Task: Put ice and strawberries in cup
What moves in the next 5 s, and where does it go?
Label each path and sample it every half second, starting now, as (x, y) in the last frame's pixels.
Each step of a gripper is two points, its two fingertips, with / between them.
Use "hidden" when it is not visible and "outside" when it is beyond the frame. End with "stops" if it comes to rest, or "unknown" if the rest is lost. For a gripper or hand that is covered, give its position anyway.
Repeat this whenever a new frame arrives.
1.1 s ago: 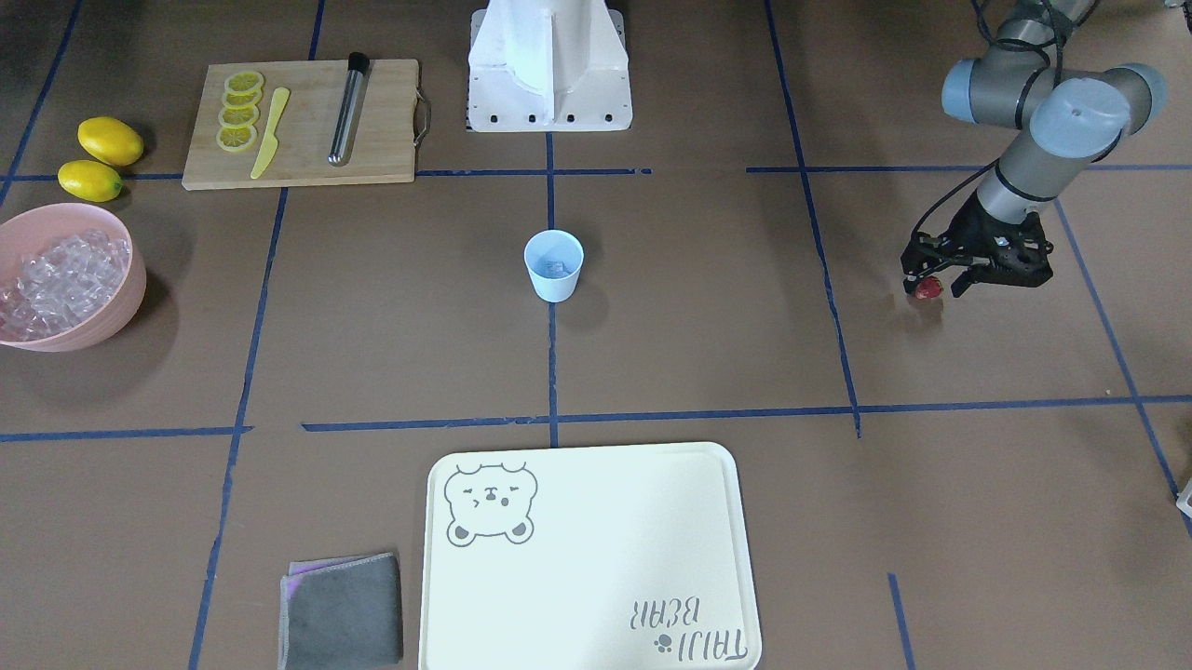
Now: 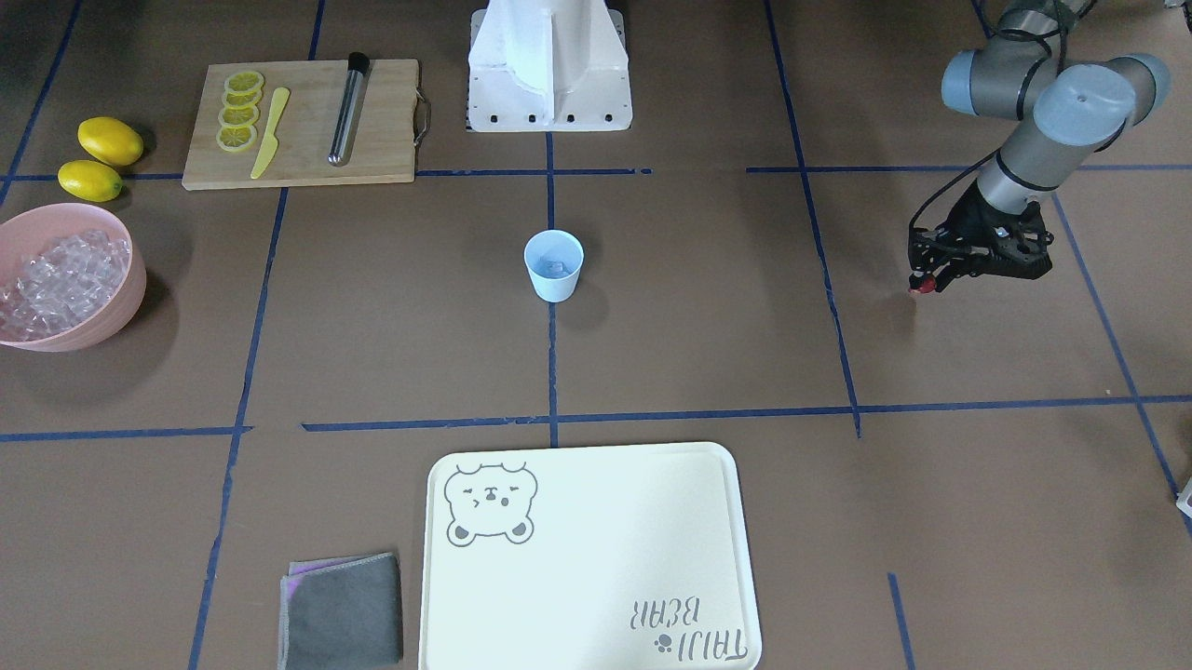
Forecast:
red strawberry: (926, 285) (835, 261) (745, 237) (660, 221) (594, 235) (561, 254) (554, 275) stops
robot's left gripper: (936, 274)/(915, 272) (884, 242)/(859, 241) (774, 215)/(748, 214) (667, 227)/(642, 229) (589, 242)/(565, 245) (588, 243)/(543, 248) (621, 239)/(552, 243) (730, 225)/(659, 217) (873, 234)/(799, 216) (1093, 227)/(1012, 206) outside/(1167, 188)

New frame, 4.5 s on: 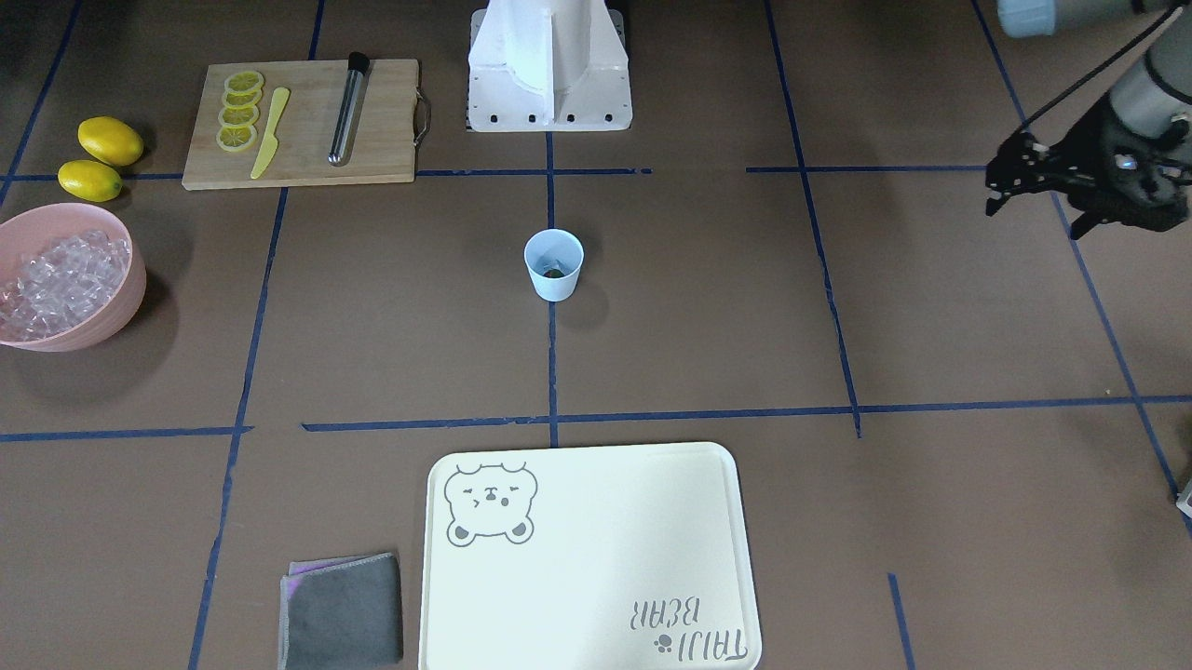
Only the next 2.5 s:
robot's left gripper: (1075, 230)/(995, 208) outside/(1157, 190) outside outside stops

